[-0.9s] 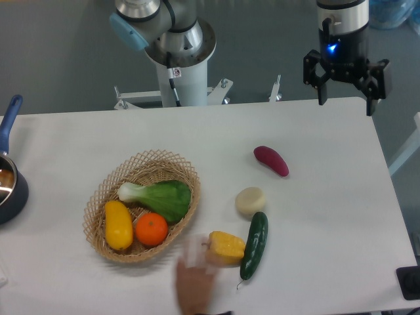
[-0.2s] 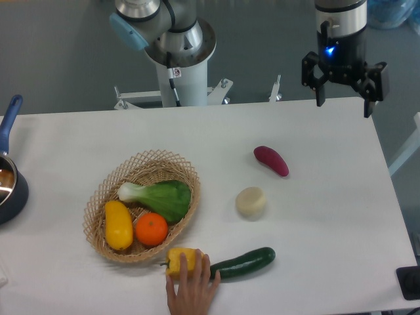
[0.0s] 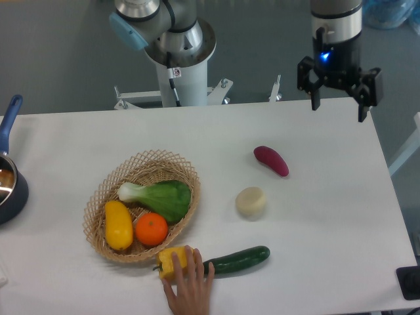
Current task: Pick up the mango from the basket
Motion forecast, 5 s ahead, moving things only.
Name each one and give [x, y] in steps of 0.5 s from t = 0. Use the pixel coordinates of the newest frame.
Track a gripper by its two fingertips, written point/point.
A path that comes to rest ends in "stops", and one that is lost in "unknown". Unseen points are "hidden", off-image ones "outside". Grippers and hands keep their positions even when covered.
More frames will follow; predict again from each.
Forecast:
gripper: [363, 111]/[321, 102] [347, 126]/[303, 122] [320, 159]/[275, 156] [280, 177]/[239, 174] [212, 188]/[172, 183] [162, 204]/[124, 193] [141, 228]/[106, 215] [144, 239]/[109, 227] [144, 240]/[110, 229] [141, 241]/[108, 230] [138, 239]/[105, 228]

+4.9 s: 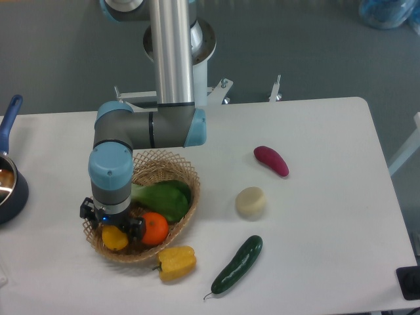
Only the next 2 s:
yellow mango: [114, 226] [112, 224] [116, 222] [171, 218] [237, 203]
gripper: [139, 239]/[106, 228] [130, 237]/[117, 232] [127, 233]/[114, 229] [198, 227]/[183, 225] [272, 206]/[258, 203]

